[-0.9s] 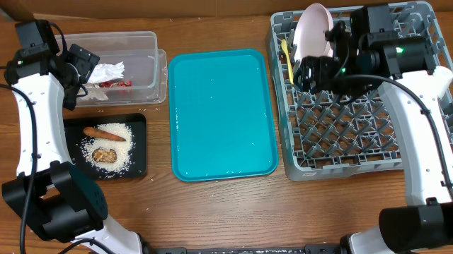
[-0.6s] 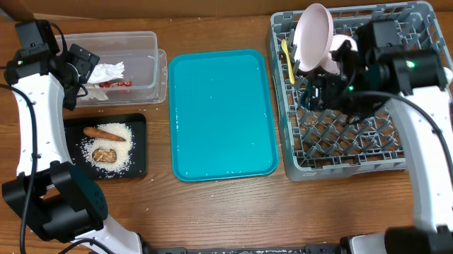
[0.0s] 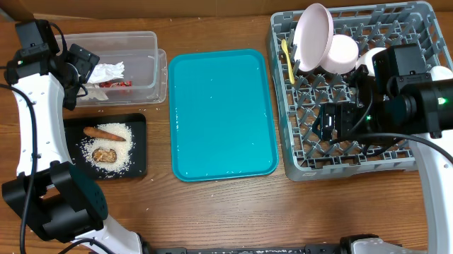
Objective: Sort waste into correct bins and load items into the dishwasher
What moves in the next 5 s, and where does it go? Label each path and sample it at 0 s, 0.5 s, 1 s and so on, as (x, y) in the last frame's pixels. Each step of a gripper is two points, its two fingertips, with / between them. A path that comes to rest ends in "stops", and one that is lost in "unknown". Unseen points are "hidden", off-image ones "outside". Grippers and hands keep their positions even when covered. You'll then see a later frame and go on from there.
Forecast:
robot's left gripper: (76, 96)/(92, 64) (76, 96)/(92, 64) (76, 96)/(92, 64) (76, 96)/(92, 64) (76, 96)/(92, 64) (76, 96)/(92, 64) (76, 96)/(92, 64) (72, 111)/(95, 83) (62, 118)/(93, 92) (113, 137)/(149, 132) (126, 143)/(163, 144)
robot's right gripper: (314, 130)/(354, 133) (318, 114)/(358, 113) (319, 147)/(358, 134) (308, 151)/(344, 135) (313, 147)/(351, 132) (311, 149)/(347, 139) stops

